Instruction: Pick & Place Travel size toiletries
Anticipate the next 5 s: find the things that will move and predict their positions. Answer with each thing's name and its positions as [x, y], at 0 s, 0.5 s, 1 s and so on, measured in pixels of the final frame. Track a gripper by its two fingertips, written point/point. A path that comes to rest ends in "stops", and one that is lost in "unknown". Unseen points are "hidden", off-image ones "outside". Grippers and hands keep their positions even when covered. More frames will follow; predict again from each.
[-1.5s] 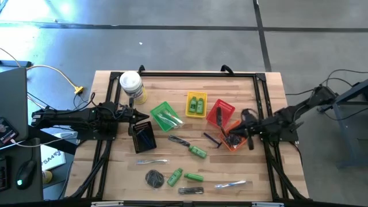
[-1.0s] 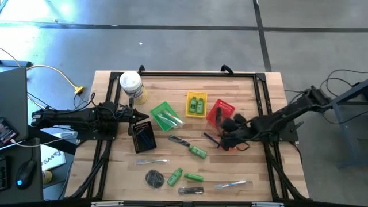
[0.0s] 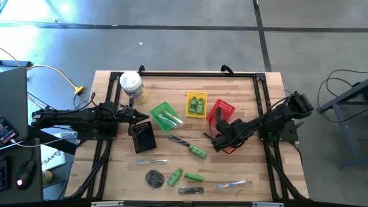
robot's right gripper: [220, 135]/[227, 129] [222, 134]/[223, 133] [219, 136]/[219, 136] [217, 136]/[217, 136] [229, 136]/[229, 136] [235, 133]/[235, 133] [234, 134]/[234, 134] [234, 135]/[234, 134] [229, 142]/[229, 141] [227, 139]/[227, 139] [223, 113]/[223, 113]

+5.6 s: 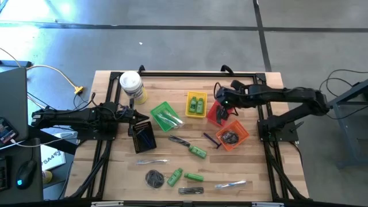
robot's right gripper: [221, 100]/[221, 100] [221, 105]/[221, 105] [220, 109]/[220, 109] [217, 116]/[217, 116] [216, 115]/[216, 115] [221, 133]/[221, 133] [222, 138]/[222, 138] [221, 132]/[221, 132] [216, 132]/[216, 132] [219, 128]/[219, 128] [226, 129]/[226, 129]

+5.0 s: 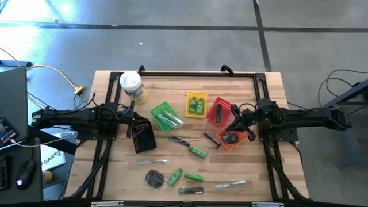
robot's left gripper: [149, 120]/[149, 120] [149, 121]/[149, 121] [148, 121]/[148, 121] [148, 121]/[148, 121] [148, 121]/[148, 121] [148, 122]/[148, 122] [148, 122]/[148, 122] [148, 123]/[148, 123] [149, 124]/[149, 124] [150, 131]/[150, 131] [155, 152]/[155, 153]
robot's right gripper: [226, 129]/[226, 129] [228, 127]/[228, 127] [230, 133]/[229, 133] [228, 132]/[228, 132] [235, 138]/[235, 138] [236, 135]/[236, 135] [236, 132]/[236, 132] [235, 132]/[235, 132] [236, 132]/[236, 132] stops

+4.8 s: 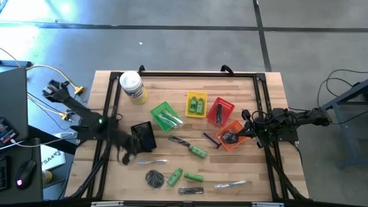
bagged black shower cap: [155, 179] [155, 179] [155, 179] [155, 179] [155, 179] [156, 179] [156, 179] [152, 178] [149, 156] [153, 138] [157, 129]
robot's left gripper: [152, 150]/[152, 150] [158, 164]/[155, 169] [154, 178]/[148, 186] [149, 177]/[143, 183] [151, 175]/[145, 180] [152, 175]/[147, 178] [149, 179]/[149, 179] [143, 175]/[143, 175] [141, 153]/[141, 153] [148, 139]/[148, 139] [151, 132]/[151, 132]

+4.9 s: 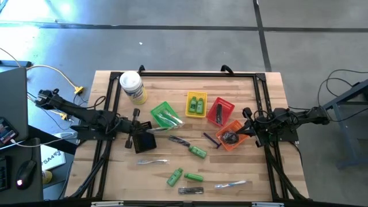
bagged black shower cap: [157, 130] [159, 125] [171, 126] [183, 129] [187, 131] [187, 131] [187, 132] [188, 133] [199, 128] [220, 119] [231, 116]
robot's left gripper: [152, 132]/[152, 132] [152, 128]/[152, 128] [165, 128]/[165, 128] [177, 131]/[177, 131] [181, 132]/[181, 132] [181, 132]/[181, 132] [180, 133]/[180, 133] [180, 137]/[178, 144] [168, 124]/[165, 137] [151, 115]/[151, 119] [152, 120]/[152, 121]
robot's right gripper: [237, 132]/[237, 132] [235, 133]/[235, 133] [228, 129]/[228, 127] [216, 130]/[214, 119] [203, 134]/[201, 121] [195, 138]/[192, 126] [194, 132]/[193, 131] [193, 130]/[193, 129] [206, 126]/[206, 125] [227, 119]/[226, 118] [242, 115]/[242, 114]

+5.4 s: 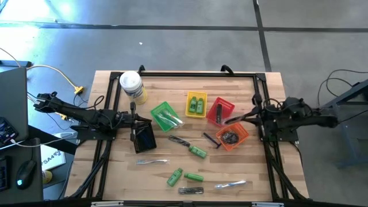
bagged black shower cap: [235, 120] [229, 125] [229, 127] [229, 128] [230, 130] [232, 134] stops
robot's right gripper: [242, 119]/[241, 118] [236, 124]/[236, 122] [235, 126]/[234, 125] [234, 125]/[234, 125] [234, 127]/[234, 127] [237, 130]/[237, 129] [235, 133]/[236, 132] [234, 135]/[236, 132] [233, 122]/[235, 117] [238, 112]/[238, 111] [234, 120]/[234, 120]

